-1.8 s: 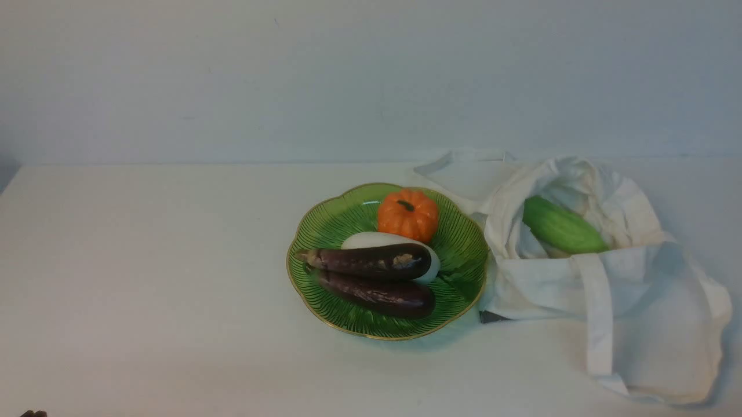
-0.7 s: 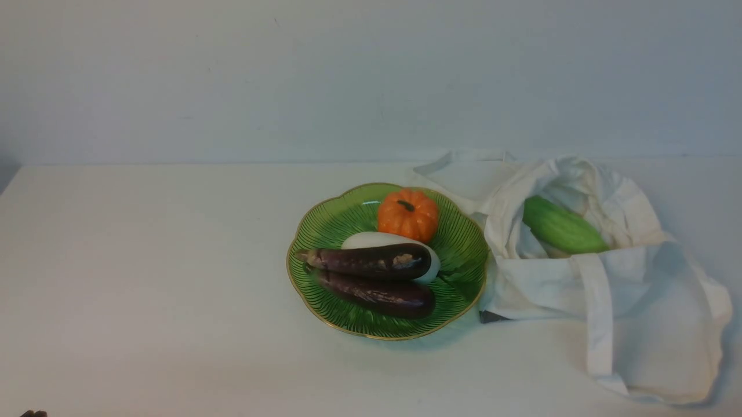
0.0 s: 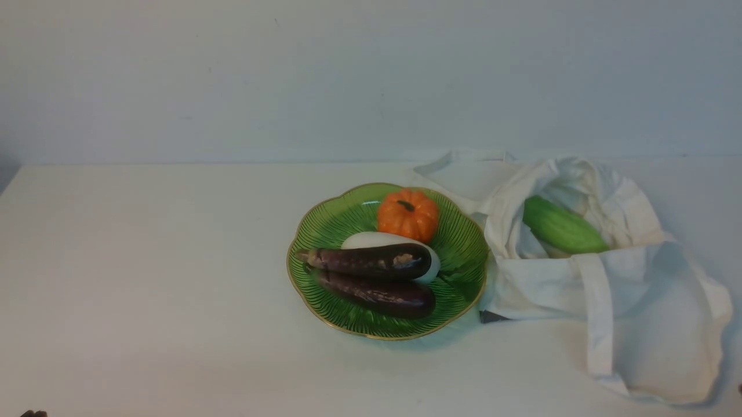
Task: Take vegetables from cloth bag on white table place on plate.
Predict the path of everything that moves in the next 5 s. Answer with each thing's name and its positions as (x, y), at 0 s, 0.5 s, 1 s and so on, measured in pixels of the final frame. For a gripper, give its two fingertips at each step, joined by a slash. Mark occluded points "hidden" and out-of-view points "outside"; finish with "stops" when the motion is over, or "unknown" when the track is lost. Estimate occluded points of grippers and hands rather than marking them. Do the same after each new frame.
green cucumber: (563, 226) (563, 226) (563, 226) (563, 226) (563, 226) (567, 221) (600, 181) (547, 164) (448, 195) (409, 218) (410, 221)
dark purple eggplant: (376, 293) (376, 293) (376, 293) (376, 293) (376, 293) (376, 293) (376, 293) (376, 293) (376, 297) (371, 303) (368, 306)
robot's right gripper: outside outside (711, 307)/(711, 307) (580, 201)/(586, 200) (551, 226)/(583, 208) (556, 242)/(578, 230) (598, 204)/(625, 190) (595, 145)/(630, 141) (402, 232)/(428, 222) (406, 235)/(438, 214) (401, 185)/(442, 159)

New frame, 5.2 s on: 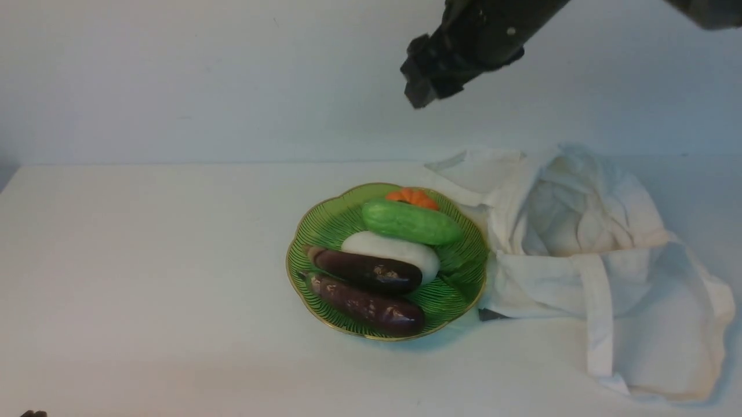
robot's right gripper: (414, 98)/(450, 80) outside outside outside (712, 296)/(712, 296) outside outside stops

